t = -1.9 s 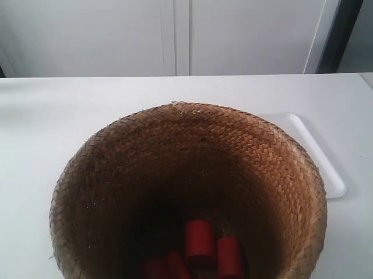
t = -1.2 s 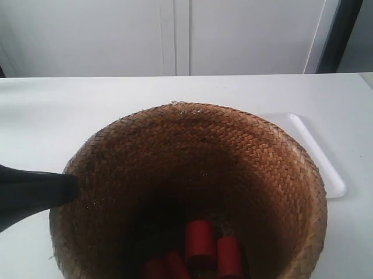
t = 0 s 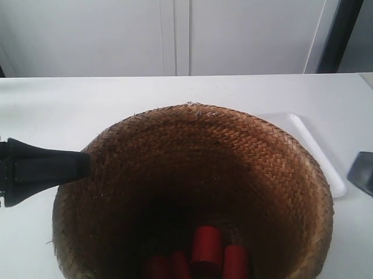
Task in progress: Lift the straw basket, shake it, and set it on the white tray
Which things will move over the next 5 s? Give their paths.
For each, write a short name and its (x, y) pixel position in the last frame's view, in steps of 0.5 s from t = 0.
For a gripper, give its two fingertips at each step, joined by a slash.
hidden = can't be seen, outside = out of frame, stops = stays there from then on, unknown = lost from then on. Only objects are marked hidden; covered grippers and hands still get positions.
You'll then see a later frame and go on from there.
woven straw basket: (193, 216) (198, 216) (199, 208) (196, 194) (195, 203) (189, 200) (189, 156) (191, 180) (188, 166) (196, 162) (212, 153)
red cylinders: (205, 262) (205, 262) (201, 246) (194, 219) (196, 248) (194, 251) (214, 234) (200, 238) (193, 243) (203, 239) (218, 226)
left gripper: (90, 164)/(86, 174) (88, 167)/(84, 175) (76, 159)/(73, 169) (58, 146)/(56, 156) (38, 166)/(36, 177) (20, 160)/(19, 172) outside (6, 158)/(4, 169) outside outside (46, 118)/(48, 129)
right gripper: (352, 166)/(351, 178) (290, 163)/(304, 175) (274, 155)/(293, 167) (288, 143)/(304, 156) (297, 155)/(311, 168) (305, 159)/(318, 171) (356, 96)/(367, 109) (317, 143)/(330, 155) (312, 125)/(326, 137) (314, 121)/(328, 133) (321, 107)/(335, 118)

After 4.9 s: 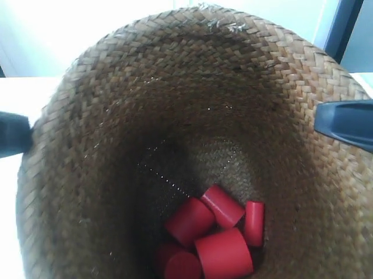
woven straw basket: (203, 160) (250, 127) (288, 94) (291, 92) (292, 106) (309, 109) stops
red cylinders: (212, 235) (243, 188) (297, 157) (289, 146) hidden hidden hidden hidden hidden hidden hidden
left gripper: (30, 132)/(32, 143) (111, 64)/(112, 73) (194, 45)/(194, 53) (208, 45)/(207, 53) (214, 53)/(212, 60) (214, 47)/(203, 26) (219, 42)/(204, 22) (203, 39)/(193, 32) (137, 34)/(132, 40) outside outside
right gripper: (315, 117)/(329, 129) (345, 68)/(358, 75) (361, 28)/(370, 35) (353, 35)/(363, 42) (344, 50)/(356, 56) (356, 55)/(368, 60) (353, 51)/(366, 68) outside outside outside outside

